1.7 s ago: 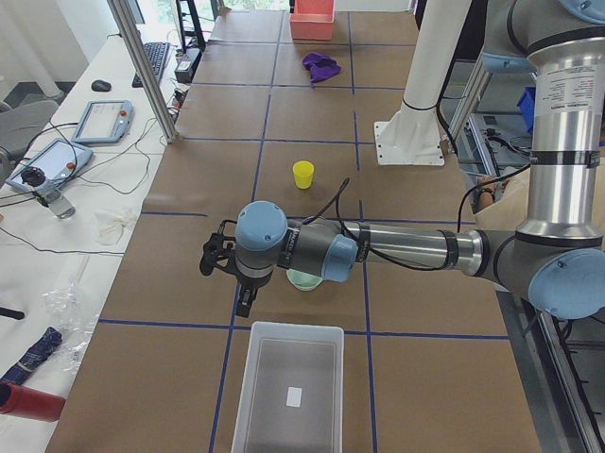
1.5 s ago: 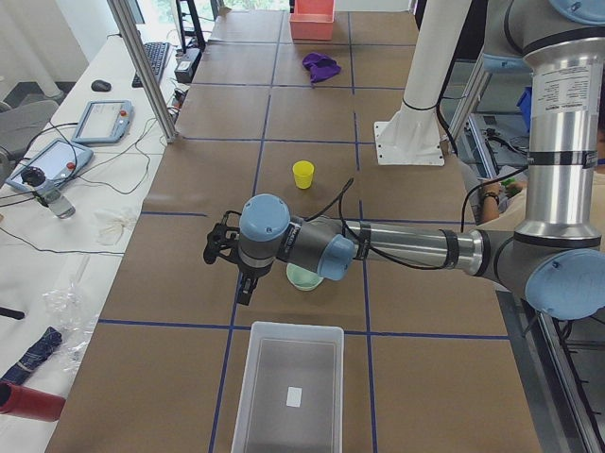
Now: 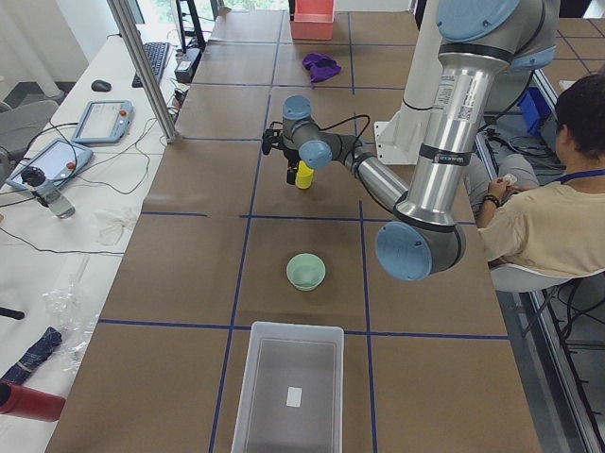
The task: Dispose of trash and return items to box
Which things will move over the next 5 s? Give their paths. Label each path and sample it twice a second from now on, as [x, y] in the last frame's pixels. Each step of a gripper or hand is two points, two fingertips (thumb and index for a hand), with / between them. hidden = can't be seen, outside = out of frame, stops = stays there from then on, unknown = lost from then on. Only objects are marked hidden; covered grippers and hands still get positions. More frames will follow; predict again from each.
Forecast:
yellow cup: [303, 175] [303, 175] [303, 175] [301, 175] [284, 229] [267, 287] [253, 338] [265, 349] [277, 361] [288, 372] [289, 368]
hand on the right: [515, 190]/[510, 187] [519, 185]/[516, 181] [521, 183]/[518, 178] [520, 186]/[516, 181] [519, 185]/[515, 181] [517, 185]/[514, 181] [516, 184]/[512, 180] outside outside outside outside
robot's left gripper: [291, 184]/[296, 163] [295, 188]/[298, 169] [297, 189]/[300, 174] [299, 184]/[299, 183] [268, 177]/[268, 176] [235, 250]/[236, 249] [248, 350]/[249, 348] [275, 356]/[275, 355] [280, 368]/[281, 367] [279, 372]/[282, 364] [260, 326]/[265, 308]
robot's right gripper: [292, 22]/[292, 16] [293, 23]/[292, 16] [293, 23]/[293, 17] [293, 24]/[293, 17] [293, 25]/[291, 19] [295, 33]/[291, 27] [296, 37]/[292, 32] [297, 38]/[293, 33] [297, 38]/[293, 33] [300, 47]/[297, 42] [313, 57]/[312, 51]

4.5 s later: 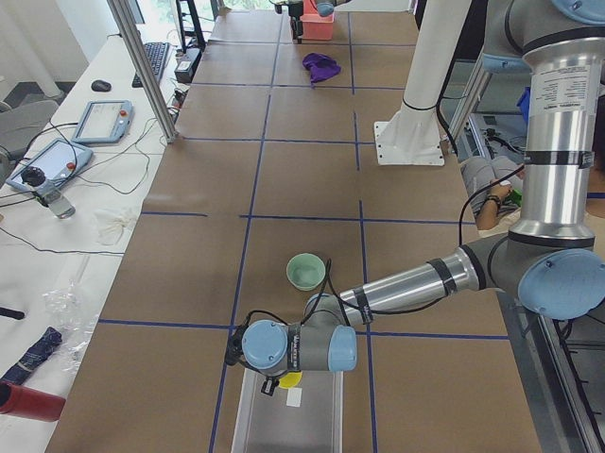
purple cloth: [321, 68] [321, 68] [321, 68] [320, 66] [315, 58] [310, 39] [305, 9] [310, 5] [312, 7] [312, 11] [312, 15]
robot's left gripper: [280, 372]/[282, 366] [261, 331]/[267, 314] [251, 291]/[255, 271] [250, 268]/[254, 249] [261, 254]/[265, 238] [267, 267]/[273, 252] [268, 277]/[278, 253] [276, 280]/[287, 255] [290, 291]/[299, 267] [297, 295]/[306, 273] [301, 290]/[303, 286]
robot's right gripper: [300, 46]/[296, 41] [312, 56]/[310, 51] [322, 60]/[321, 53] [322, 63]/[322, 57] [318, 54]/[318, 54] [306, 15]/[306, 14] outside outside outside outside outside

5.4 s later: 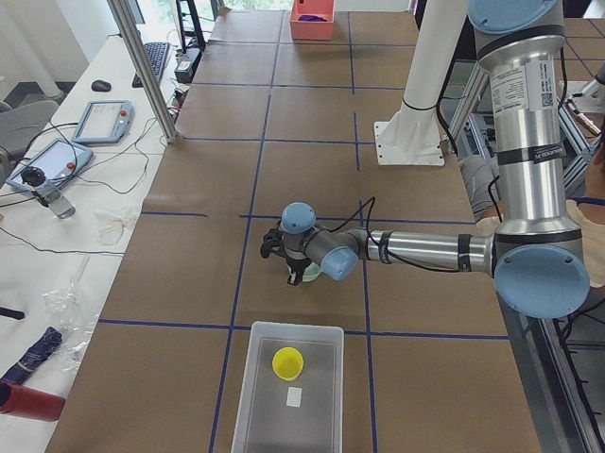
light green bowl: [304, 265] [293, 308] [285, 367] [282, 418] hidden hidden hidden [281, 431] stops
hand on the left: outside outside [500, 179]/[494, 169] [519, 177]/[515, 168] outside outside outside outside outside outside outside
robot's left gripper: [299, 280]/[299, 279] [273, 304]/[273, 303] [282, 395]/[283, 394] [275, 449]/[276, 448] outside [281, 448]/[282, 445] [258, 434]/[263, 413] [229, 304]/[234, 287] [249, 264]/[257, 235] [261, 264]/[269, 234] [252, 254]/[261, 225]
robot's right gripper: [301, 5]/[302, 1] [306, 18]/[306, 15] [307, 24]/[308, 20] [307, 25]/[308, 21] [307, 25]/[308, 21] [307, 25]/[308, 21] [307, 24]/[308, 21] [300, 21]/[301, 15] [301, 21]/[301, 14] [302, 18]/[299, 10] [306, 12]/[303, 4]

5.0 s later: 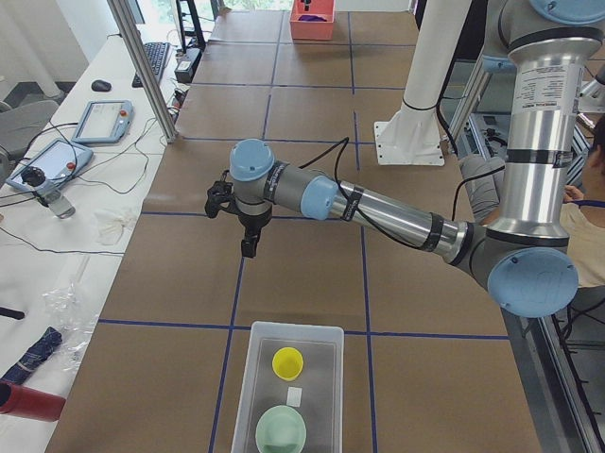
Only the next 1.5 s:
robot's left gripper: [252, 255]/[261, 226] [250, 273]/[261, 244] [243, 282]/[255, 253] [238, 284]/[252, 255]

